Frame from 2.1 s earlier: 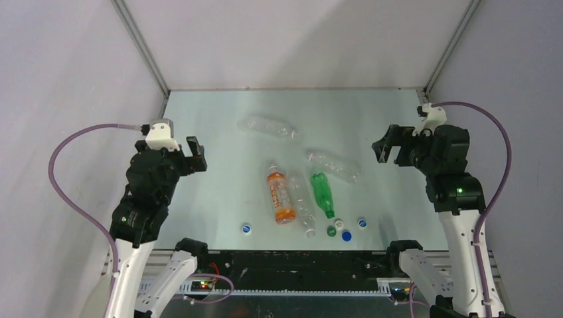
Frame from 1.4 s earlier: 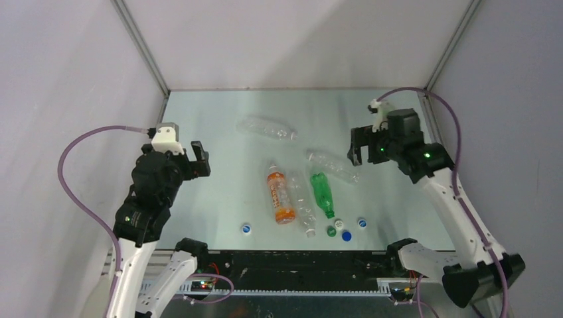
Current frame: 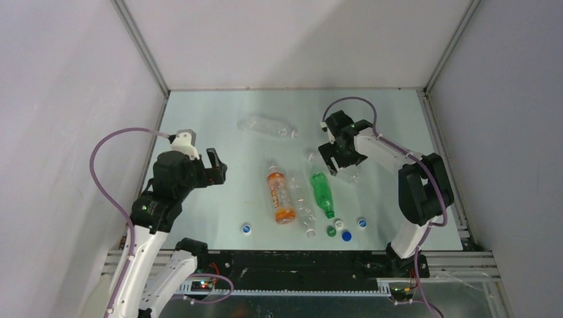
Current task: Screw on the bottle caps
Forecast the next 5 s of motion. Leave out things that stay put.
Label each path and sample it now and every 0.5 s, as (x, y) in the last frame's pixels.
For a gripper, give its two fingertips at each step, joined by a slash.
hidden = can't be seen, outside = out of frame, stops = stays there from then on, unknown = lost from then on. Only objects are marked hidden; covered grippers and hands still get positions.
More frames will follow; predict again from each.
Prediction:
clear plastic bottle: (334, 166) (339, 165) (340, 160) (318, 139) (289, 132) (276, 132) (267, 136) (256, 142) (250, 160) (252, 173) (254, 176)
robot's left gripper: (200, 168)/(226, 166) (205, 171)/(230, 169) (215, 173)/(238, 169) (236, 158)/(255, 156) (263, 140)/(279, 145) (273, 137)/(287, 145) (278, 141)/(286, 148) (260, 146)/(271, 153) (244, 164)/(257, 175) (247, 171)/(257, 183) (250, 175)/(259, 188)
robot's right gripper: (336, 173)/(356, 164) (338, 179)/(358, 170) (342, 183)/(357, 178) (317, 164)/(333, 158) (280, 165)/(295, 157) (267, 168)/(280, 159) (264, 173)/(275, 163) (279, 182)/(299, 168) (344, 195)/(370, 200) (360, 216)/(376, 225) (358, 218)/(368, 224)

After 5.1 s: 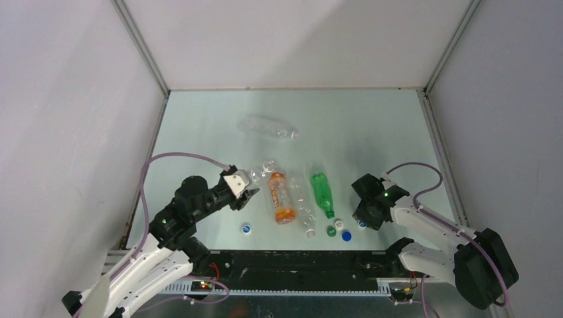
clear plastic bottle: (255, 177) (258, 178) (260, 180) (263, 181) (268, 183) (274, 185) stops
white cap with blue top: (362, 223) (361, 223) (360, 223) hidden hidden (308, 187) (305, 188) (302, 190) (300, 192) (299, 194) (297, 188)
robot's left gripper: (250, 175)/(259, 188) (251, 178)/(260, 191) (253, 180)/(261, 193) (254, 178)/(262, 192) (263, 179)/(268, 194) (267, 181)/(270, 197) (269, 186)/(271, 202) stops
robot's right gripper: (358, 219)/(367, 224) (358, 220)/(365, 225) (354, 215)/(361, 218) (340, 175)/(348, 175) (326, 173)/(331, 168) (307, 191)/(308, 182) (303, 190)/(303, 181) (300, 193)/(299, 183) (299, 197)/(297, 187) (299, 199)/(296, 190) (295, 194)/(293, 185)

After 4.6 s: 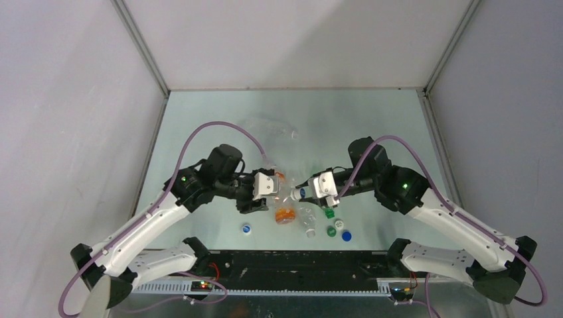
clear plastic bottle: (274, 189) (273, 188) (273, 182) (276, 180) (279, 182) (282, 184) (286, 186) (285, 186) (280, 180) (278, 174) (281, 174)
white cap with blue top: (299, 193) (296, 186) (294, 177) (297, 174) (300, 177) (304, 181) (309, 186) (308, 186) (301, 177) (298, 167) (300, 169)
robot's left gripper: (269, 193)/(269, 209) (266, 185)/(268, 201) (265, 173)/(270, 188) (265, 170)/(271, 184) (269, 177)/(275, 191) (277, 180)/(280, 195) (281, 187)/(282, 202) (281, 187)/(281, 202) (276, 177)/(278, 192) (265, 157)/(269, 171) (270, 164)/(273, 178)
robot's right gripper: (298, 199)/(296, 189) (293, 191)/(293, 182) (290, 173)/(295, 169) (293, 167)/(300, 169) (296, 160)/(315, 154) (316, 185)/(326, 154) (312, 195)/(313, 170) (309, 191)/(309, 177) (303, 182)/(305, 173) (295, 164)/(301, 165) (306, 161)/(314, 152)

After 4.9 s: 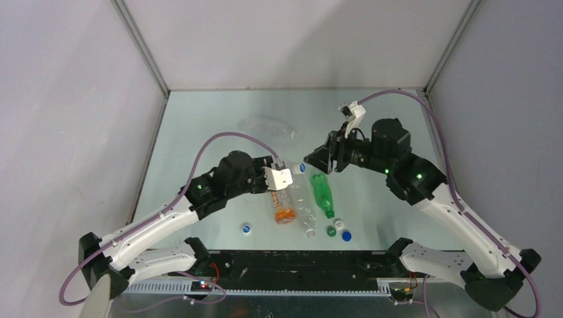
clear plastic bottle: (281, 173) (282, 179) (283, 182) (281, 177) (281, 173) (285, 177) (287, 179) (287, 179) (287, 177) (287, 176) (292, 181)
white cap with blue top: (300, 168) (303, 178) (303, 184) (301, 176) (301, 166) (308, 176) (309, 179) (309, 180) (307, 173) (308, 173) (314, 183)
robot's left gripper: (269, 162)/(273, 177) (277, 178)/(277, 193) (278, 184)/(277, 199) (275, 177)/(275, 192) (270, 156)/(275, 170) (274, 169)/(276, 184) (283, 186)/(281, 201) (283, 187)/(281, 202) (275, 163)/(278, 178) (275, 165)/(278, 179) (286, 178)/(285, 193)
robot's right gripper: (304, 158)/(313, 152) (310, 189)/(311, 170) (306, 192)/(305, 175) (301, 182)/(301, 175) (300, 164)/(305, 163) (315, 170)/(323, 153) (315, 196)/(314, 177) (311, 192)/(311, 185) (307, 172)/(311, 170) (314, 164)/(322, 157) (321, 190)/(322, 171)

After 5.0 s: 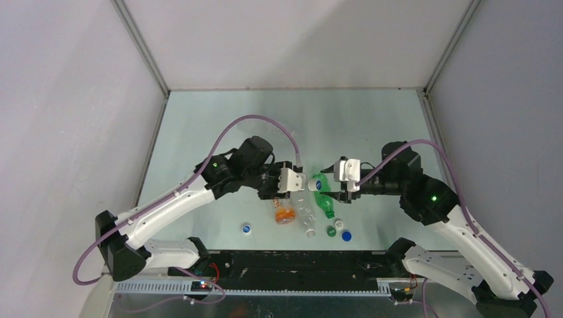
white cap with blue top: (315, 184) (313, 178) (311, 172) (311, 177) (313, 184) (313, 187) (312, 184) (315, 179) (316, 177) (317, 183) (318, 186)
robot's left gripper: (286, 179)/(285, 194) (286, 182)/(284, 197) (279, 160)/(282, 174) (277, 159)/(279, 174) (285, 180)/(283, 195) (285, 182)/(283, 197) (283, 181)/(282, 196) (285, 170)/(287, 184) (286, 169)/(288, 184) (291, 179)/(290, 194) (291, 182)/(290, 197)
robot's right gripper: (320, 191)/(320, 172) (313, 191)/(313, 182) (310, 170)/(315, 168) (319, 173)/(328, 157) (318, 193)/(318, 174) (314, 193)/(313, 181) (311, 189)/(311, 179) (312, 173)/(317, 170) (322, 174)/(331, 165) (326, 193)/(332, 172) (325, 198)/(328, 176)

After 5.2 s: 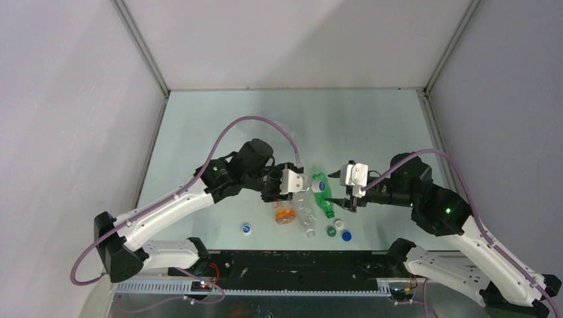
clear plastic bottle: (296, 184) (296, 184) (297, 184) (297, 183) (298, 176) (299, 170) (303, 163) (319, 152) (344, 140) (382, 135) (391, 134)
white cap with blue top: (318, 186) (320, 186) (321, 187) (322, 187) (322, 173) (322, 160) (326, 148) (343, 134) (362, 120) hidden hidden
robot's left gripper: (291, 181)/(290, 197) (292, 181)/(291, 196) (294, 182)/(293, 197) (294, 183)/(293, 198) (291, 172)/(293, 187) (296, 159)/(302, 174) (299, 158)/(306, 172) (300, 158)/(309, 174) (259, 147)/(280, 164) (217, 142)/(244, 152) (213, 145)/(240, 154)
robot's right gripper: (325, 197)/(327, 176) (326, 194)/(329, 174) (322, 194)/(323, 177) (319, 190)/(320, 180) (313, 174)/(316, 168) (310, 161)/(321, 153) (308, 153)/(318, 147) (311, 150)/(319, 145) (356, 121)/(366, 119) (397, 114)/(407, 114) (397, 117)/(407, 117)

